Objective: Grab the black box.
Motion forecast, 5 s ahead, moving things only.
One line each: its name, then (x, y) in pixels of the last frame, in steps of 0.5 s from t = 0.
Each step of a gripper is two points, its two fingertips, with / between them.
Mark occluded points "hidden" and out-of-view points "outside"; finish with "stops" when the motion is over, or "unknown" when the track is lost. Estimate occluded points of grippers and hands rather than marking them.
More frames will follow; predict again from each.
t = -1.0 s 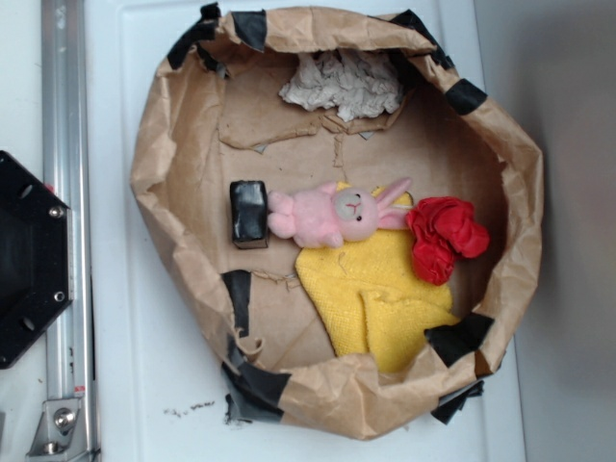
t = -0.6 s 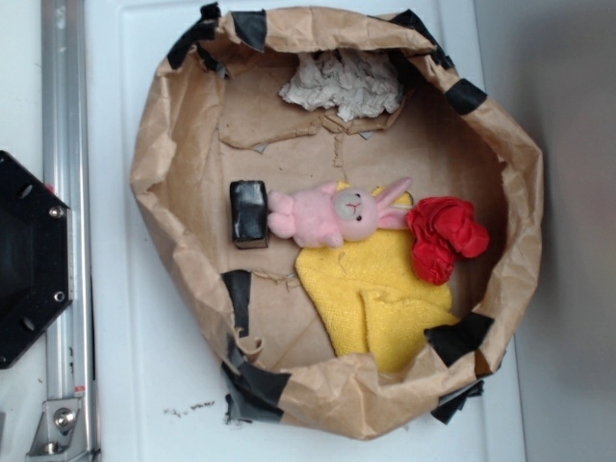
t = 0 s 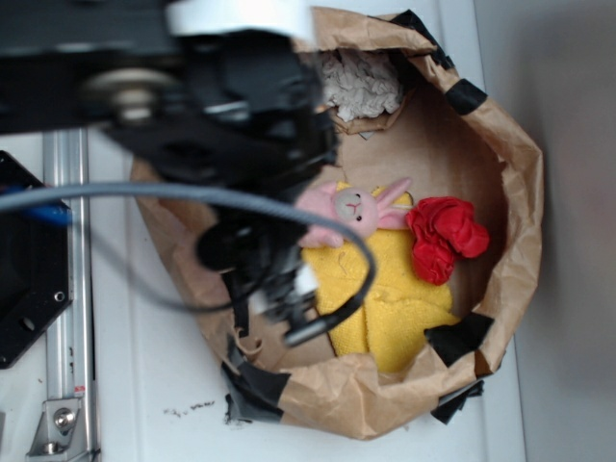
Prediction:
black box: hidden (249, 213) (250, 207) (225, 235) hidden hidden hidden hidden (223, 234) (256, 224) (279, 223)
pink plush bunny: (335, 214) (335, 213) (338, 209) (350, 161) (352, 151) (352, 151) (352, 151) (352, 151) (352, 151) (357, 149) (362, 150)
red crumpled paper: (446, 237) (446, 237) (447, 240) (435, 219) stops
robot gripper: (281, 274)/(241, 159) (300, 255)/(265, 160) (308, 241)/(279, 164) (272, 241)/(255, 180) (241, 250)/(212, 154) (236, 258)/(217, 154) (237, 266)/(233, 154) (223, 267)/(245, 157) (183, 255)/(241, 173) (226, 235)/(282, 170) (244, 222)/(286, 167)

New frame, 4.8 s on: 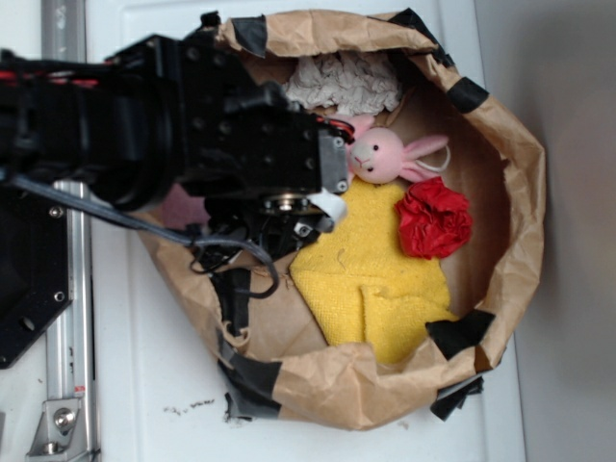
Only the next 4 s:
black box: (271, 226) (291, 219) (295, 218) (295, 218) (295, 218) (295, 218) hidden hidden hidden
robot gripper: (241, 231)/(289, 173) (250, 209)/(282, 157) (250, 190)/(273, 144) (203, 223)/(248, 150) (217, 249)/(263, 164) (246, 245)/(294, 166) (263, 241)/(306, 173) (261, 236)/(285, 176) (255, 221)/(262, 164)

